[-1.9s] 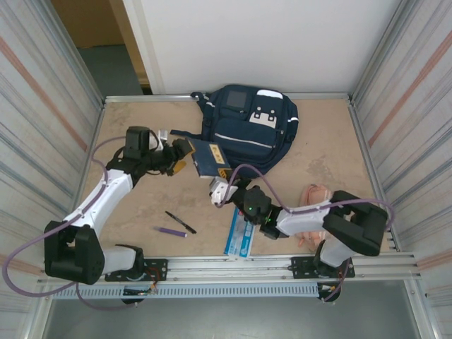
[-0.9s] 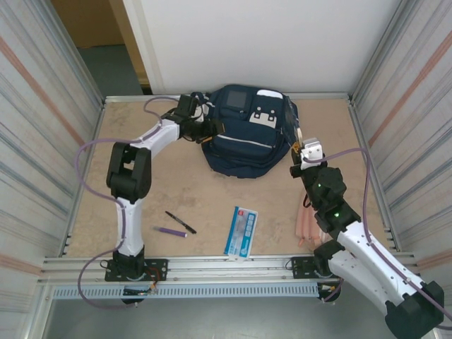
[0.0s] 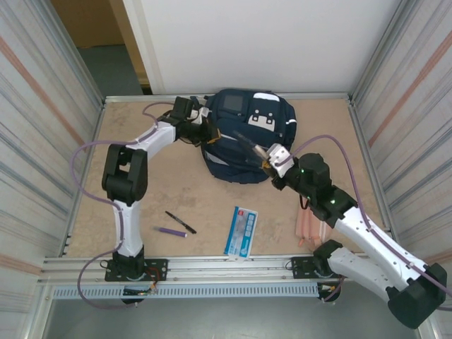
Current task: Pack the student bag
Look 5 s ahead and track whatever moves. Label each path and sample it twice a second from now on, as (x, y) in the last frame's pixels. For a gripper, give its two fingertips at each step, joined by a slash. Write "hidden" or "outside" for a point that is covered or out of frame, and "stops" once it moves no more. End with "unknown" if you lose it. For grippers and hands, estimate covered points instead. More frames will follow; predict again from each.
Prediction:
navy blue backpack: (247, 135) (241, 134) (237, 138) (238, 140) (238, 141) (239, 142) (240, 147) (241, 152) (240, 152) (239, 152) (239, 147)
dark blue book with yellow label: (251, 150) (242, 180) (242, 158) (240, 158) (238, 158) (235, 157) (235, 148) (235, 141) (238, 141) (240, 141) hidden
left gripper: (219, 133)/(216, 137) (218, 119)/(215, 124) (217, 118)/(214, 124) (215, 121)/(213, 125) (214, 123)/(212, 127) (213, 126)/(210, 129) (213, 128)/(210, 132) (211, 129)/(208, 133) (210, 129)/(208, 132) (209, 129)/(207, 132) (211, 134)/(208, 138)
right gripper: (263, 163)/(267, 160) (250, 177)/(251, 181) (252, 155)/(253, 160) (249, 154)/(250, 158) (246, 153)/(248, 157) (244, 152)/(245, 156) (237, 146)/(239, 150) (238, 141)/(240, 144) (243, 141)/(244, 144) (246, 140)/(248, 144) (227, 150)/(231, 156)

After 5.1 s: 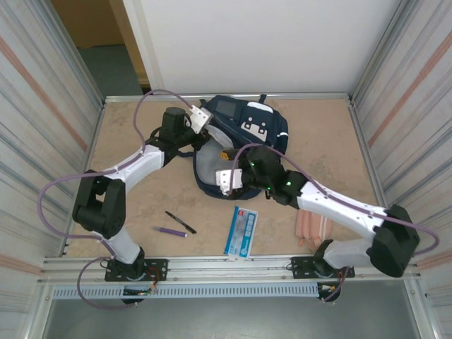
navy blue backpack: (239, 145) (242, 147) (241, 147) (240, 148) (233, 145) (231, 144) (229, 143) (229, 143) (222, 139) stops
left gripper: (211, 136)/(208, 139) (212, 147)/(209, 151) (199, 137)/(198, 143) (200, 144)/(196, 149) (196, 148)/(193, 154) (217, 169)/(213, 175) (206, 165)/(203, 171) (203, 164)/(200, 169) (208, 163)/(206, 168) (210, 162)/(208, 166) (210, 160)/(208, 165)
right gripper: (222, 153)/(227, 159) (251, 157)/(254, 163) (258, 161)/(263, 167) (258, 166)/(263, 172) (260, 160)/(265, 165) (265, 134)/(268, 140) (254, 145)/(258, 151) (234, 171)/(238, 175) (236, 162)/(239, 167) (226, 177)/(232, 175) (217, 185)/(225, 174)

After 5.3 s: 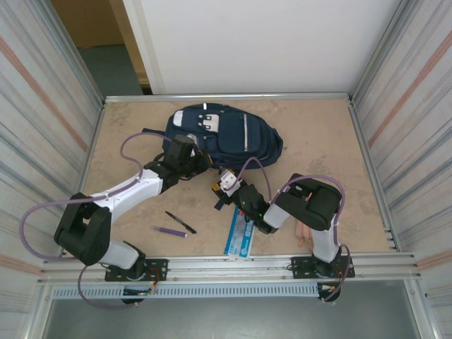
navy blue backpack: (221, 138) (222, 138) (222, 139) (222, 137) (221, 133) (226, 135) (230, 137) (229, 134) (234, 131) stops
left gripper: (210, 159)/(208, 164) (210, 162)/(207, 166) (209, 162)/(206, 167) (199, 153)/(197, 158) (190, 143)/(187, 149) (195, 148)/(191, 154) (200, 154)/(196, 160) (192, 145)/(189, 151) (181, 127)/(177, 138) (201, 144)/(193, 156) (203, 156)/(198, 163)
right gripper: (213, 186)/(221, 172) (215, 177)/(220, 171) (221, 177)/(224, 173) (230, 177)/(232, 174) (234, 177)/(237, 175) (221, 177)/(224, 175) (207, 177)/(212, 175) (224, 177)/(228, 175) (227, 174)/(230, 172) (215, 171)/(218, 170) (215, 174)/(218, 173)

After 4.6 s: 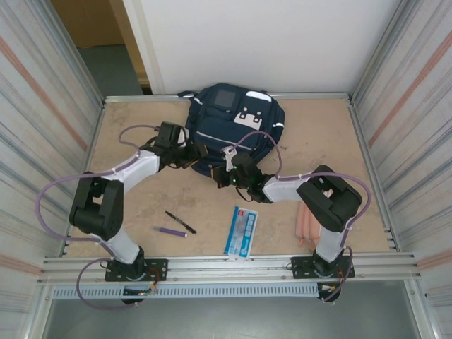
navy blue backpack: (234, 129) (234, 129) (230, 130) (225, 130) (219, 132) (217, 134) stops
left gripper: (206, 150)/(197, 162) (202, 157)/(198, 164) (191, 145)/(187, 152) (187, 139)/(182, 147) (203, 155)/(199, 162) (197, 162)/(191, 170) (189, 164)/(184, 171) (183, 164)/(179, 171) (187, 160)/(183, 169) (178, 147)/(174, 155) (188, 164)/(184, 171)
right gripper: (213, 170)/(215, 169) (216, 175)/(219, 174) (227, 175)/(230, 173) (232, 174)/(235, 173) (214, 175)/(217, 173) (210, 179)/(213, 177) (213, 181)/(217, 178) (226, 176)/(230, 174) (240, 172)/(244, 170) (233, 166)/(244, 156) (215, 178)/(223, 173)

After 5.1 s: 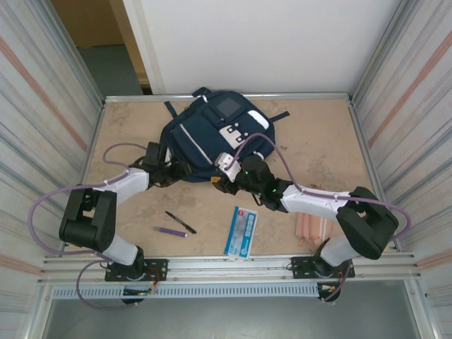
navy blue backpack: (217, 136) (217, 136) (217, 136) (216, 137) (216, 137) (215, 138) (215, 140) (216, 143) (216, 145) (217, 146) (220, 146)
left gripper: (190, 167)/(186, 174) (208, 185)/(205, 192) (210, 148)/(208, 155) (205, 143)/(202, 150) (199, 138)/(196, 145) (194, 133)/(190, 141) (194, 135)/(191, 142) (195, 138)/(192, 145) (195, 140)/(192, 147) stops
right gripper: (211, 180)/(219, 176) (234, 155)/(238, 160) (245, 151)/(247, 156) (242, 150)/(245, 155) (240, 149)/(242, 154) (237, 148)/(240, 153) (238, 154)/(241, 158) (238, 159)/(241, 162) (238, 163)/(241, 166) (235, 169)/(238, 171) (222, 174)/(225, 176)

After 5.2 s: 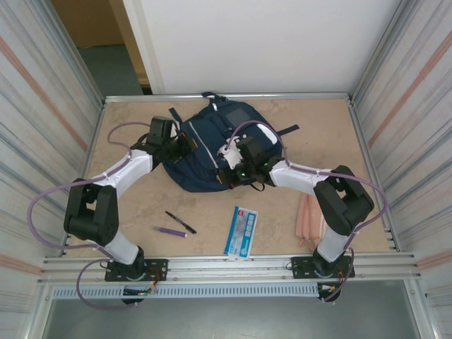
navy blue backpack: (222, 146) (235, 147) (241, 150) (241, 150) (241, 150) (241, 150) (241, 150) (241, 148) (246, 148) stops
left gripper: (196, 143)/(193, 149) (205, 144)/(201, 151) (205, 147)/(198, 159) (209, 164)/(202, 175) (212, 176)/(205, 184) (211, 176)/(207, 182) (211, 172)/(208, 178) (214, 169)/(211, 174) (220, 167)/(217, 169) stops
right gripper: (218, 177)/(220, 178) (208, 182)/(211, 184) (201, 185)/(205, 187) (213, 182)/(217, 183) (221, 176)/(225, 178) (223, 171)/(226, 175) (223, 172)/(226, 176) (224, 175)/(228, 177) (230, 175)/(233, 177) (225, 178)/(228, 180) (222, 179)/(226, 182)

